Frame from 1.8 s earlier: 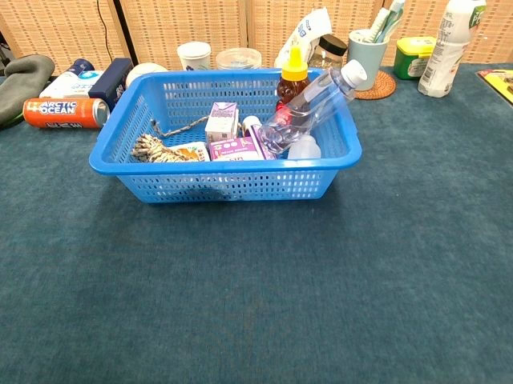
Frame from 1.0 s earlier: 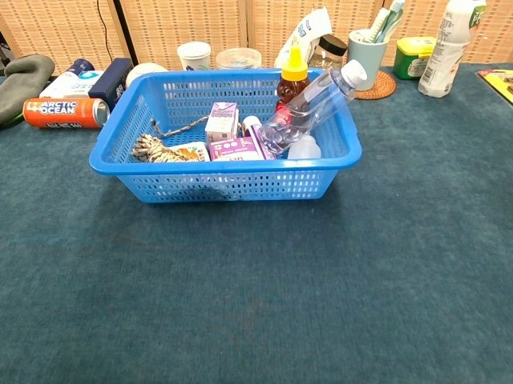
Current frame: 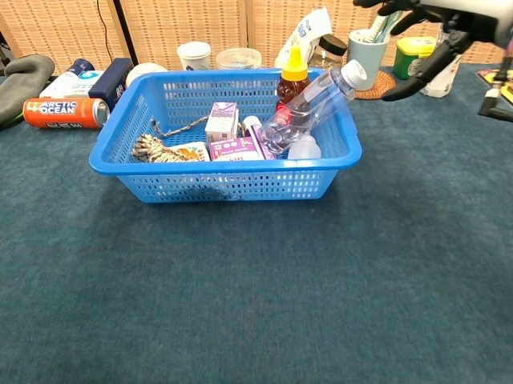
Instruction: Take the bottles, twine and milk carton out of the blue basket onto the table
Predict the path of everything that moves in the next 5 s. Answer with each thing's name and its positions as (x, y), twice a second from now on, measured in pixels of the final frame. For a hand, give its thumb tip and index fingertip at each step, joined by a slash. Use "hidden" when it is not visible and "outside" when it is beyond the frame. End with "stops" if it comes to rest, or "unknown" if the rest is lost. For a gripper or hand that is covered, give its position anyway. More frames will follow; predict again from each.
clear plastic bottle: (309, 110) (309, 110) (308, 109) (311, 96) (342, 39) (414, 33) (432, 82) (418, 114) stops
right robot hand: (384, 98)/(355, 2) (362, 102)/(337, 29) (341, 106)/(322, 54) (332, 91)/(329, 55) (376, 26)/(377, 11) (448, 21)/(452, 0) (470, 86)/(455, 23) (437, 73)/(418, 15) (386, 20)/(372, 0) (329, 42)/(316, 0) (310, 72)/(294, 16)

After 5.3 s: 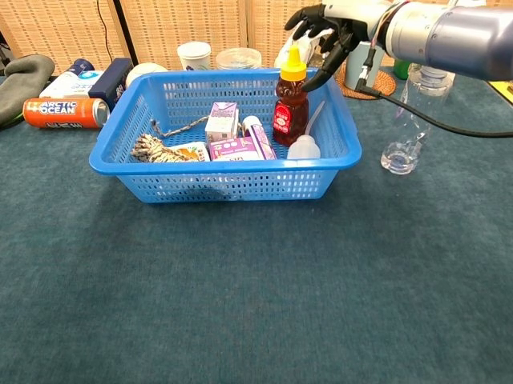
honey bottle with yellow cap: (291, 102) (291, 102) (291, 101) (298, 78) (341, 22) (430, 7) (496, 43) (511, 85) (499, 133) (478, 159) (478, 159)
right robot hand: (304, 88)/(286, 27) (292, 90)/(281, 53) (288, 85)/(286, 58) (293, 58)/(295, 36) (319, 3)/(321, 0) outside (505, 2)/(507, 0) outside outside (511, 88)/(499, 8) outside

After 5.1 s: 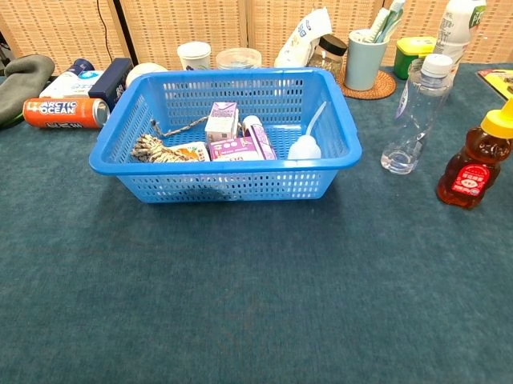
bundle of twine: (171, 158) (171, 158) (171, 158) (171, 158) (171, 158) (171, 159) (172, 159) (176, 143) (158, 84) (120, 40) (82, 25)
left robot hand: outside (19, 98)/(76, 8) (106, 101)/(162, 33) (137, 125)/(186, 68) (150, 152)/(195, 102) (149, 166)/(194, 124) (150, 166)/(178, 149) (154, 144)/(176, 125) (130, 83)/(148, 61) outside outside

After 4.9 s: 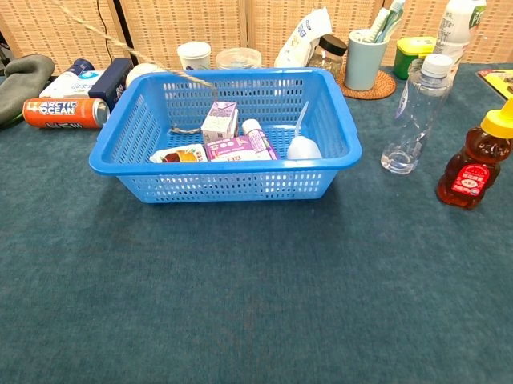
bundle of twine: (88, 24) (56, 30) (44, 112) (14, 120) (40, 138) stops
purple and white milk carton: (220, 126) (220, 126) (220, 126) (220, 126) (220, 126) (220, 126) (220, 126) (220, 126) (224, 125) (230, 126) (233, 105)
left robot hand: outside outside outside outside outside (81, 62)/(138, 5) (151, 95)/(212, 38) (178, 119)/(244, 79) (200, 135)/(265, 102) (218, 142)/(265, 120) (223, 115)/(250, 101)

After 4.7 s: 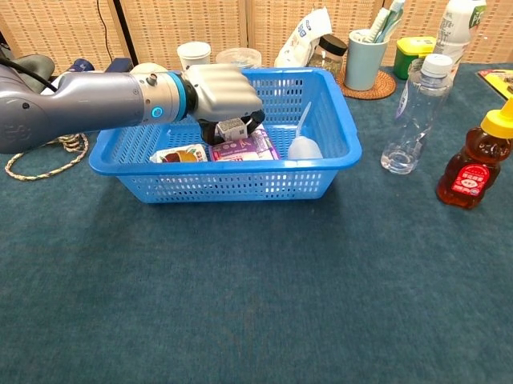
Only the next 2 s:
purple and white milk carton: (231, 126) (235, 90) (146, 14) (54, 77) (68, 142)
left robot hand: (220, 142)/(249, 130) (224, 98)/(251, 82) (131, 18)/(156, 0) (46, 87)/(71, 67) (44, 123)/(99, 68)

